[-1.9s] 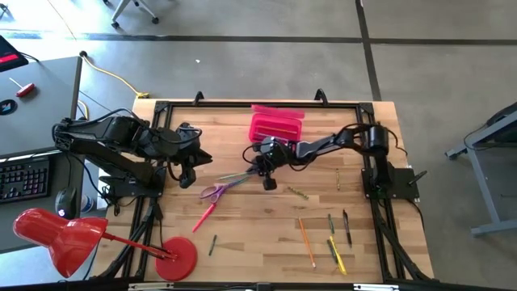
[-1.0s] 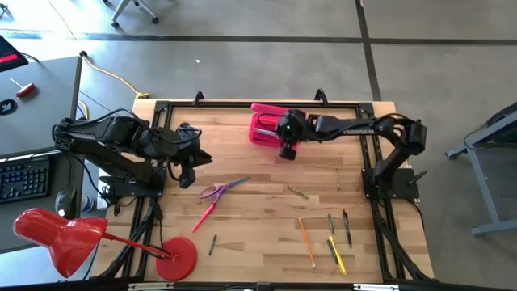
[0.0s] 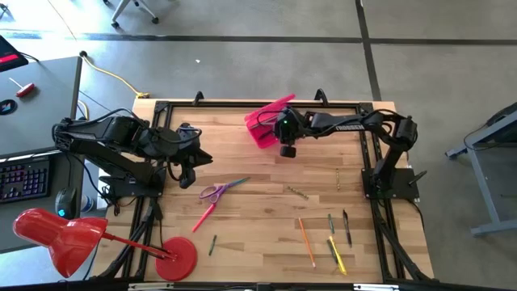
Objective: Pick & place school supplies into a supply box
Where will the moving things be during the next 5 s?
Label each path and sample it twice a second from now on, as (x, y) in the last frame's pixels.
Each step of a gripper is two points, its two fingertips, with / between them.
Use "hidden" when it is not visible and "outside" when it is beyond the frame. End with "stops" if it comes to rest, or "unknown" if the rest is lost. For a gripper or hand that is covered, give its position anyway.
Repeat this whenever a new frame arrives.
pink supply box: (271, 122) (271, 123) (271, 123) (271, 130) (273, 141) (274, 148) stops
gray pencil: (269, 122) (270, 123) (271, 124) (273, 130) (277, 141) (279, 148) stops
robot's right gripper: (277, 140)/(278, 136) (275, 143)/(275, 141) (271, 143)/(270, 139) (271, 147)/(270, 144) (266, 158)/(266, 158) (262, 166)/(262, 164) (260, 171)/(260, 167) (268, 177)/(268, 171) (313, 181)/(316, 176) (337, 181)/(341, 178) (335, 175)/(339, 173)

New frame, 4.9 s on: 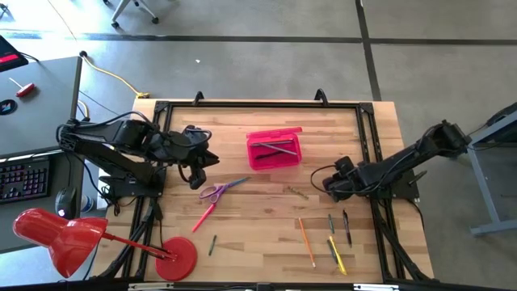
pink supply box: (274, 149) (274, 149) (274, 149) (274, 149) (269, 138) (265, 130) (258, 124) stops
gray pencil: (279, 149) (279, 149) (279, 149) (279, 149) (278, 133) (278, 123) (269, 119) (266, 116) stops
robot's right gripper: (335, 175)/(340, 173) (332, 172)/(336, 170) (322, 173)/(322, 172) (278, 154)/(278, 154) (264, 155)/(264, 155) (259, 144)/(259, 144) (253, 143)/(253, 143) (249, 133)/(249, 133) (254, 127)/(254, 127) (252, 124)/(252, 124) (254, 121)/(254, 118)

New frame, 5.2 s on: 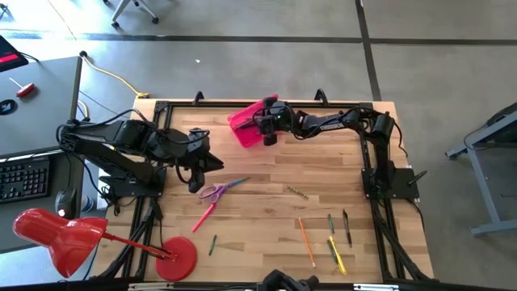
olive green crayon: (298, 192) (298, 192) (298, 192) (298, 192) (298, 192) (298, 192) (299, 189) (269, 152) (254, 133) hidden hidden
robot's right gripper: (255, 123)/(255, 116) (261, 145)/(260, 137) (290, 172)/(291, 165) (300, 187)/(302, 181) (297, 194)/(300, 188) (298, 191)/(302, 185) (296, 187)/(297, 187) (267, 152)/(267, 151) (258, 126)/(258, 126) (261, 125)/(261, 121) (258, 147)/(258, 142)

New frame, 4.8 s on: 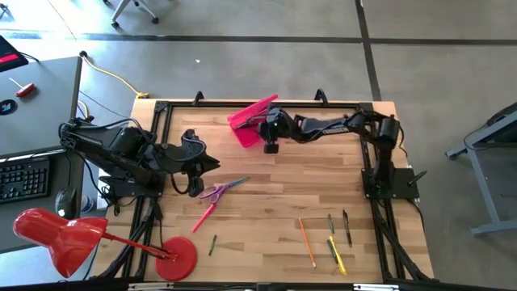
black pen: (347, 227) (347, 227) (347, 227) (347, 227) hidden hidden hidden (322, 204) (280, 147) (274, 124) (256, 121)
robot's left gripper: (219, 162)/(220, 166) (219, 168)/(220, 172) (221, 188)/(223, 192) (223, 186)/(224, 190) (225, 185)/(227, 189) (225, 184)/(227, 188) (225, 184)/(227, 188) (225, 187)/(226, 191) (225, 187)/(226, 191) (225, 188)/(226, 192) (224, 194)/(225, 198)
robot's right gripper: (259, 132)/(260, 127) (256, 185)/(255, 180) (291, 205)/(290, 200) (331, 223)/(332, 218) (353, 235)/(357, 232) (348, 243)/(351, 240) (346, 236)/(348, 235) (323, 208)/(323, 208) (282, 156)/(282, 156) (271, 131)/(271, 131) (264, 127)/(265, 127)

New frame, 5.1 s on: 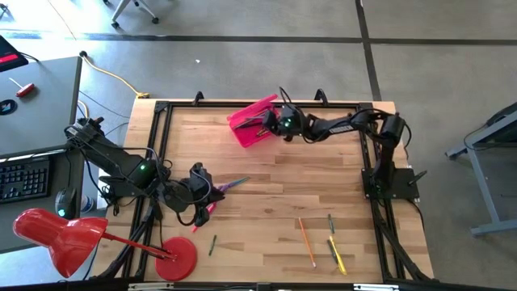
gray pencil: (266, 116) (266, 116) (267, 118) (267, 120) (268, 121) (268, 122) (270, 122) (271, 122) (270, 123) (266, 126) (261, 129)
robot's right gripper: (263, 125)/(263, 126) (260, 127)/(261, 129) (255, 121)/(256, 123) (261, 130)/(263, 129) (272, 123)/(274, 119) (277, 125)/(278, 122) (278, 125)/(278, 124) (285, 125)/(285, 125) (280, 126)/(280, 126) (276, 125)/(276, 124) (270, 129)/(270, 124)

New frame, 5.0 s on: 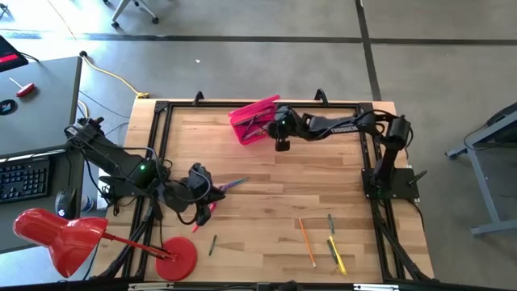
robot's left gripper: (224, 193)/(225, 197) (222, 198)/(224, 202) (202, 174)/(204, 177) (215, 191)/(216, 194) (217, 199)/(219, 202) (217, 197)/(220, 200) (209, 197)/(211, 200) stops
robot's right gripper: (270, 129)/(270, 124) (259, 157)/(259, 151) (257, 201)/(255, 194) (261, 216)/(259, 209) (260, 213)/(259, 206) (261, 213)/(259, 206) (261, 214)/(259, 207) (264, 214)/(262, 207) stops

